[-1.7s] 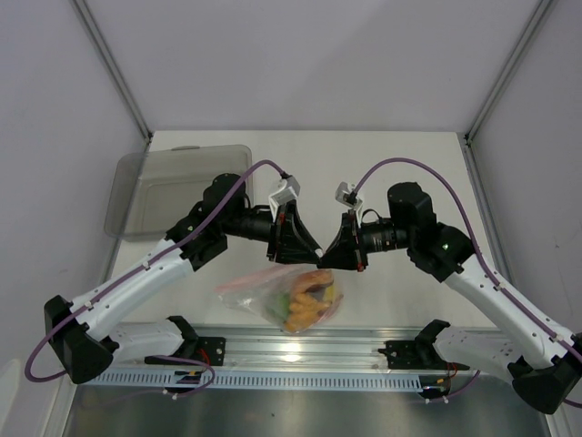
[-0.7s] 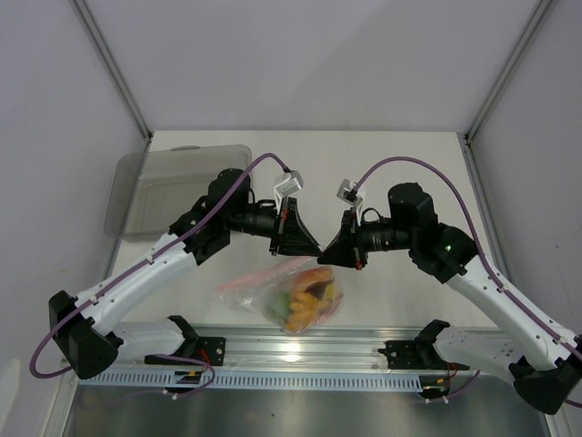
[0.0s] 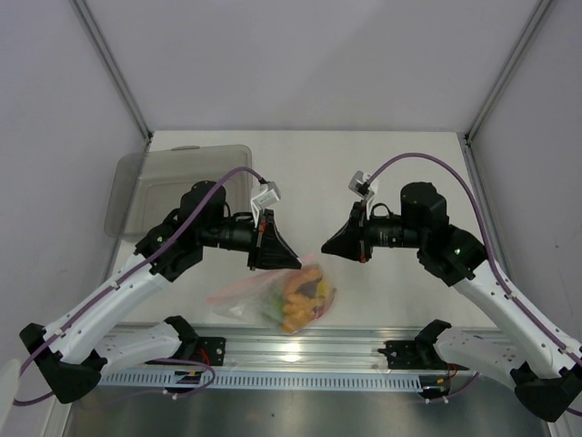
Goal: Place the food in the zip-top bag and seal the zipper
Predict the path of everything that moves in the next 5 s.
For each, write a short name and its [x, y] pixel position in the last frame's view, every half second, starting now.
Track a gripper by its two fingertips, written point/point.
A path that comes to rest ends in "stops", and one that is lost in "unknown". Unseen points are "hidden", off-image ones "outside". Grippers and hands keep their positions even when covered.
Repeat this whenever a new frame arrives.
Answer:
clear zip-top bag of toy food: [279, 295] [278, 297] [277, 298] [280, 295] [290, 287] [288, 290] [285, 293] [284, 295] [290, 291] [296, 287] [301, 285]
robot's left gripper: [301, 264]/[301, 264] [300, 266]/[300, 266] [301, 266]/[301, 266] [302, 260]/[302, 260] [295, 261]/[295, 261] [285, 268]/[285, 268] [284, 270]/[284, 270] [285, 271]/[285, 271] [285, 270]/[285, 270] [284, 266]/[284, 266] [282, 265]/[282, 265]
robot's right gripper: [321, 249]/[322, 248] [316, 270]/[316, 260] [303, 274]/[303, 270] [302, 261]/[302, 261] [318, 244]/[318, 244] [320, 256]/[323, 250] [301, 264]/[303, 249] [300, 266]/[301, 256] [298, 263]/[298, 263] [310, 249]/[310, 249] [323, 246]/[324, 245]

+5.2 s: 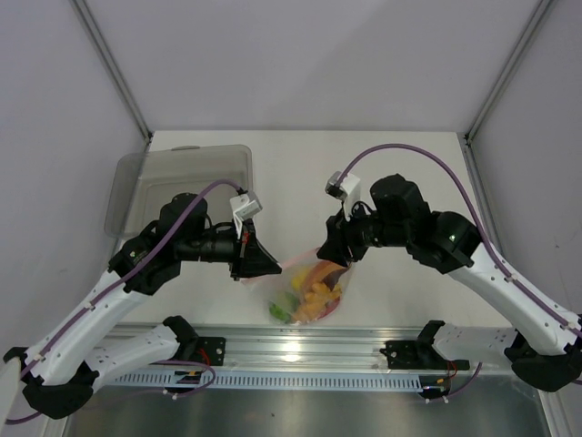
clear zip-top bag of toy food: [303, 285] [306, 287] [306, 289] [312, 286] [319, 286] [319, 262] [327, 238] [340, 228] [345, 217] stops
robot's left gripper: [281, 268]/[281, 268] [281, 270]/[281, 270] [280, 271]/[280, 271] [276, 267]/[276, 267] [265, 264]/[266, 266] [241, 236]/[264, 256] [221, 231]/[246, 250] [232, 244]/[254, 266] [239, 248]/[260, 270] [246, 251]/[266, 271] [248, 252]/[271, 266]
robot's right gripper: [318, 254]/[326, 243] [288, 276]/[293, 257] [291, 272]/[292, 265] [304, 259]/[304, 259] [314, 265]/[314, 265] [308, 252]/[308, 252] [331, 198]/[331, 198] [353, 190]/[353, 190] [359, 184]/[359, 184] [360, 189]/[368, 192] [366, 167]/[390, 176]

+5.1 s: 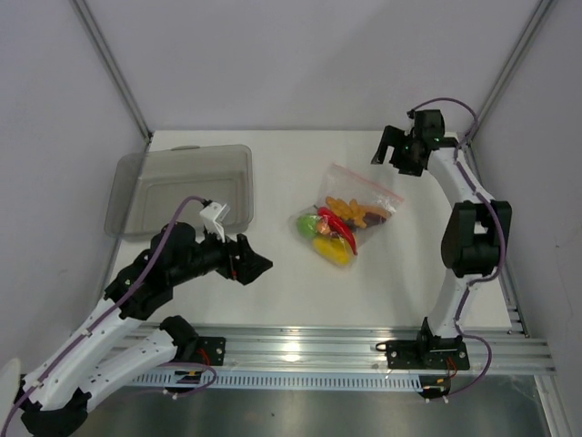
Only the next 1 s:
robot's left gripper: [248, 249]/[272, 261] [240, 201]/[265, 203] [228, 226]/[247, 238]
robot's right gripper: [373, 163]/[398, 172] [380, 200]/[409, 208] [371, 253]/[394, 251]

